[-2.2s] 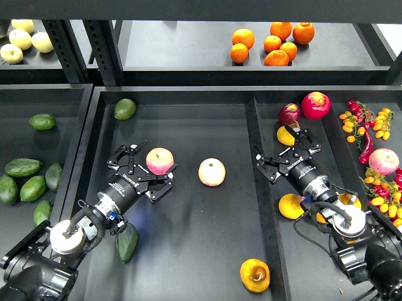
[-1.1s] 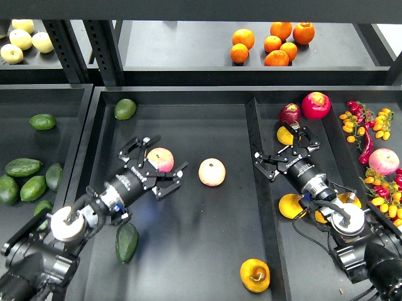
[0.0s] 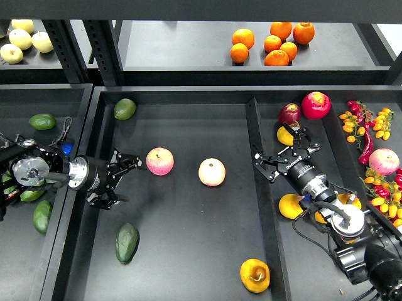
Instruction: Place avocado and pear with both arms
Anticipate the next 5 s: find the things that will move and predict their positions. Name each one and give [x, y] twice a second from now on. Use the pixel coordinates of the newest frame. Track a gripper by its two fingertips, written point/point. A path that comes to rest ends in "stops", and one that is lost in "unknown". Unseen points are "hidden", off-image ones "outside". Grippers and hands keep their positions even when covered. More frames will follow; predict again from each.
dark green avocado: [127, 243] [127, 243] [127, 243] [127, 243] [127, 243] [127, 243] [127, 243] [127, 243] [125, 243] [118, 235] [93, 202]
left gripper: [146, 169]/[129, 201] [143, 191]/[117, 213] [135, 212]/[106, 229] [133, 224]/[103, 241] [135, 225]/[105, 242] [137, 228]/[108, 245] [138, 231]/[109, 248] [139, 236]/[109, 253] [136, 238]/[110, 251] [128, 229]/[109, 239] [103, 194]/[83, 208]

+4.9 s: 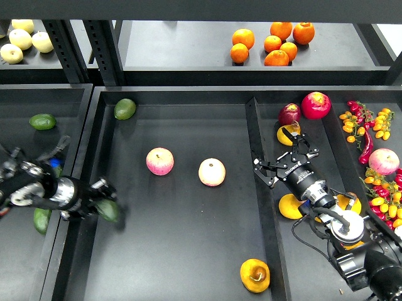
dark green avocado: [106, 208] [55, 185] [19, 183] [9, 184] hidden hidden hidden hidden hidden hidden hidden
left gripper: [116, 200]/[95, 213] [64, 175]/[45, 192] [27, 172]/[8, 191] [18, 172]/[0, 192] outside outside outside outside outside outside outside

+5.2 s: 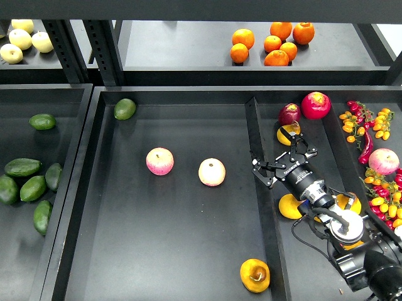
left gripper: outside [37, 153]/[36, 186] [87, 126]/[101, 160] [121, 121]/[144, 153] [144, 124]/[169, 153] [132, 119]/[161, 145] [121, 115]/[153, 136] [113, 111]/[148, 131] stops
right gripper: [250, 150]/[281, 128] [250, 150]/[280, 128] [249, 150]/[280, 127] [250, 149]/[281, 126] [252, 149]/[281, 127] [251, 161]/[271, 132] [250, 173]/[261, 138] [262, 182]/[262, 143] [288, 198]/[274, 163] [291, 231]/[269, 201] [284, 256]/[260, 226]

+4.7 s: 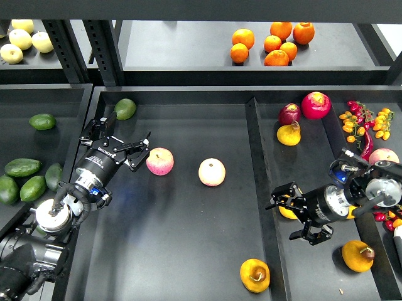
yellow pear: [255, 275] [255, 275] [255, 275] [255, 275] [255, 275] [254, 275] [246, 257] [272, 212] [300, 225] [317, 244] [314, 251]
right gripper: [290, 238]/[266, 209] [282, 264]/[257, 234] [276, 279]/[249, 250] [273, 284]/[249, 256] [270, 289]/[248, 264] [262, 286]/[248, 270] [251, 266]/[242, 253] [277, 221]/[271, 207] [303, 233]/[296, 218] [318, 252]/[311, 237] [315, 259]/[308, 244]

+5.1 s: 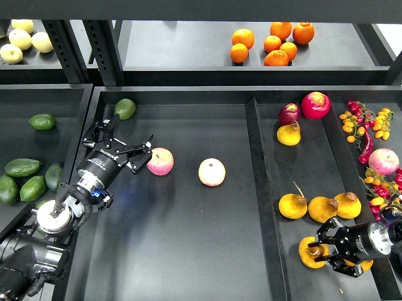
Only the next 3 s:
right gripper: [315, 260]/[308, 245] [308, 246]/[300, 217] [296, 211]/[297, 179] [273, 169]/[286, 139] [252, 130]/[278, 104] [257, 130]/[286, 106] [261, 130]/[291, 107]

